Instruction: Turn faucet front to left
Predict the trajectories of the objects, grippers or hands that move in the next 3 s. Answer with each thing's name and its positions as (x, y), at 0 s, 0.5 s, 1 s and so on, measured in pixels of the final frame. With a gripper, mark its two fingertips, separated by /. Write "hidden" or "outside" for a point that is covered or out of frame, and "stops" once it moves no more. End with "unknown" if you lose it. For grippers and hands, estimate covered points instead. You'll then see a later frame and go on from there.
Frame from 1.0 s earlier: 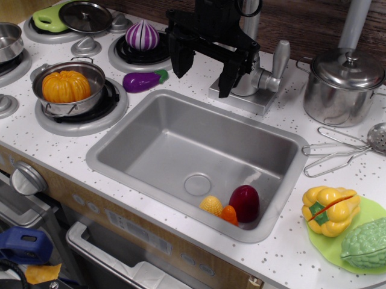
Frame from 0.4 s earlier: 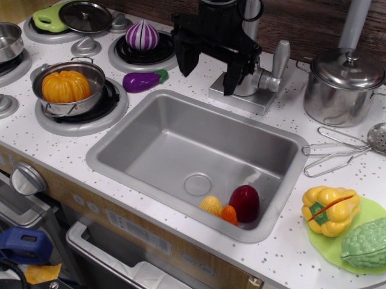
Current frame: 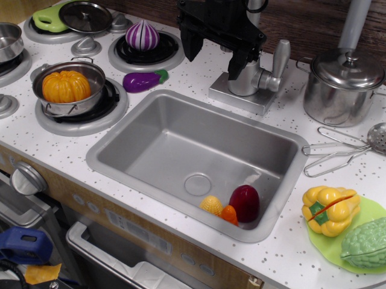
grey toy faucet: (245, 55) (245, 55) (245, 55) (242, 53) (238, 51) stops
black robot gripper: (191, 61)/(232, 80) (191, 54)/(232, 75) (190, 54)/(232, 72) (180, 50)/(208, 59) (165, 53)/(182, 58) (165, 35)/(181, 35) (164, 17)/(180, 12)

